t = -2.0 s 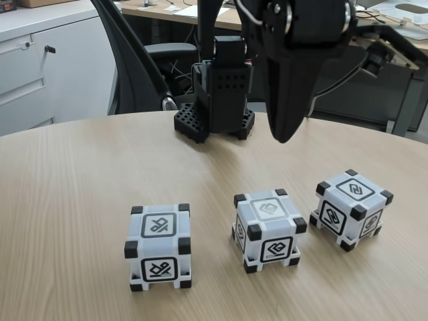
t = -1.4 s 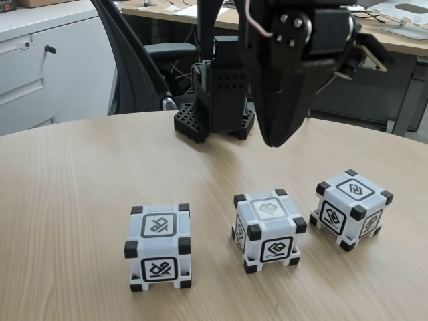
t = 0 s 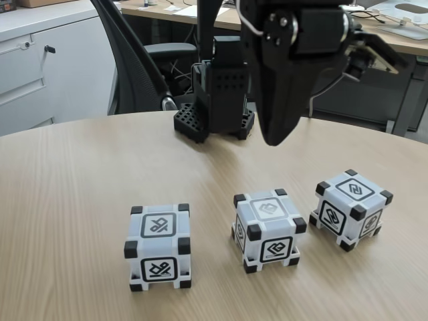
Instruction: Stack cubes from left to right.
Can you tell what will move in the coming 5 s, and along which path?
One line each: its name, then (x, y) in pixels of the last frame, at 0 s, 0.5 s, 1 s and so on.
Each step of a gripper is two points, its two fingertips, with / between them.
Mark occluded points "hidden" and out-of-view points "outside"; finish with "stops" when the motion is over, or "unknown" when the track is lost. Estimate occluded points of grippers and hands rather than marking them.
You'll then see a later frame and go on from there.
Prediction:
white cube with paperclip symbol: (350, 210) (350, 210) (350, 210) (350, 210) (350, 210) (350, 210) (350, 210) (350, 209) (349, 202) (366, 186) (361, 149)
gripper: (272, 147)/(273, 147) (322, 153)/(322, 153) (320, 168)/(339, 183) (321, 165)/(381, 211) (317, 170)/(373, 221) (317, 192)/(369, 243) (312, 196)/(358, 246) (310, 202)/(342, 234) (310, 202)/(338, 230) (333, 189)/(367, 215) (336, 159)/(372, 179)

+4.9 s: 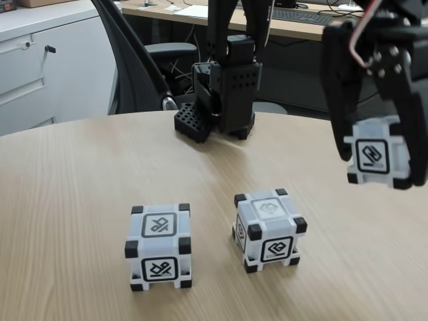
white cube with paperclip symbol: (382, 152) (278, 137) (157, 132) (140, 142) (145, 171) (150, 184) (156, 187) (153, 192) (149, 197) stops
gripper: (345, 165)/(383, 186) (251, 160)/(265, 180) (151, 152)/(138, 172) (139, 155)/(120, 177) (143, 171)/(124, 198) (149, 183)/(131, 213) (154, 183)/(138, 213) (154, 183)/(140, 223) (156, 181)/(141, 237) (149, 154)/(138, 199) (171, 150)/(166, 192)

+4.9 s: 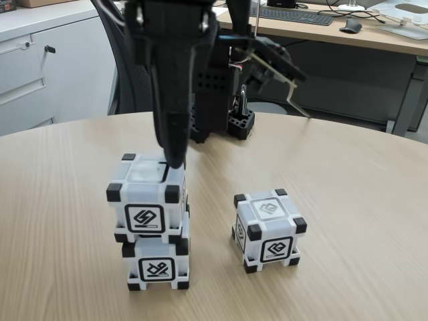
gripper: (165, 150)/(160, 191) (215, 155)/(228, 200) (247, 174)/(262, 231) (262, 164)/(281, 223) (254, 176)/(273, 239) (231, 181)/(242, 245) (233, 192)/(247, 259) (233, 197)/(243, 265) (235, 212)/(248, 278) (267, 209)/(290, 269) (265, 214)/(279, 252)

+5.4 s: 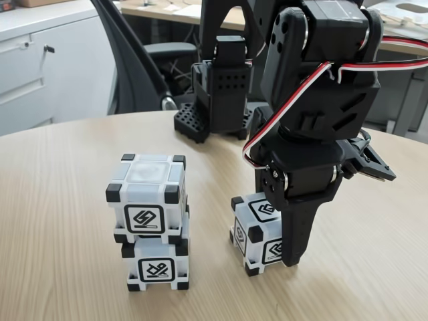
white cube with heart-like symbol: (267, 232) (276, 218) (293, 160) (265, 100) (189, 85) (147, 85) (132, 94) (130, 98) (128, 102) (128, 107) (130, 116)
gripper: (266, 214)/(276, 246) (271, 210)/(282, 242) (294, 166)/(313, 187) (282, 115)/(298, 127) (207, 109)/(205, 120) (164, 104)/(152, 114) (160, 114)/(146, 127) (155, 114)/(137, 126) (158, 115)/(136, 126) (163, 124)/(142, 139) (165, 134)/(145, 152)

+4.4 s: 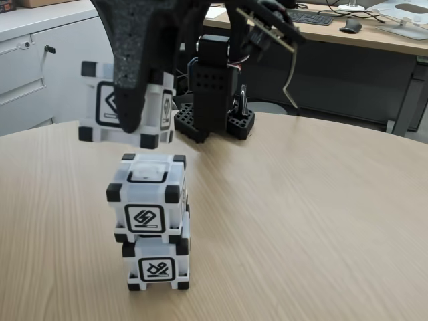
white cube with heart-like symbol: (127, 105) (129, 114) (132, 123) (146, 125) (155, 127) (153, 127) (151, 129) (152, 135) (151, 140) (150, 145) (149, 147)
gripper: (163, 124)/(141, 139) (165, 134)/(145, 152) (165, 134)/(146, 152) (181, 136)/(166, 156) (185, 136)/(172, 156) (181, 136)/(167, 156) (181, 137)/(168, 156) (181, 142)/(169, 163) (179, 139)/(158, 181) (181, 138)/(164, 186) (252, 141)/(276, 189)

